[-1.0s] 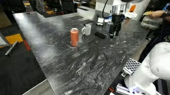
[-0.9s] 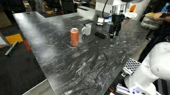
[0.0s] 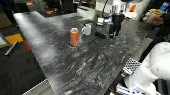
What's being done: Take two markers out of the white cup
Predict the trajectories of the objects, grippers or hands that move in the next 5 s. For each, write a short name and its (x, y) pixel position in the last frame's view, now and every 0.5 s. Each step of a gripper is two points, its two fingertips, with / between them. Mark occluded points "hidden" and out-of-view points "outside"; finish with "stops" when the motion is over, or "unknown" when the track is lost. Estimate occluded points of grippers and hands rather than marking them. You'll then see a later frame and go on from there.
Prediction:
black robot gripper: (112, 38)/(117, 36) (109, 35)/(113, 31) (100, 30)/(103, 26) (93, 26)/(96, 23) (91, 26)/(93, 23) (89, 25)/(91, 23) (86, 25)/(87, 23) (85, 26)/(85, 24) stops

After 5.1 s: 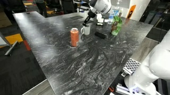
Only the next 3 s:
thick black and white marker: (86, 28) (86, 24) (86, 19) (86, 23) (87, 31) (87, 39) (87, 40)
thin grey marker with black cap: (86, 28) (86, 24) (86, 20) (87, 24) (90, 32) (92, 41) (92, 49)
black robot gripper: (83, 25)/(84, 24) (83, 21)/(84, 20) (83, 16)/(84, 15) (83, 19)/(84, 18) (84, 28)/(85, 26) (85, 36)/(85, 34) (84, 31)/(86, 28)

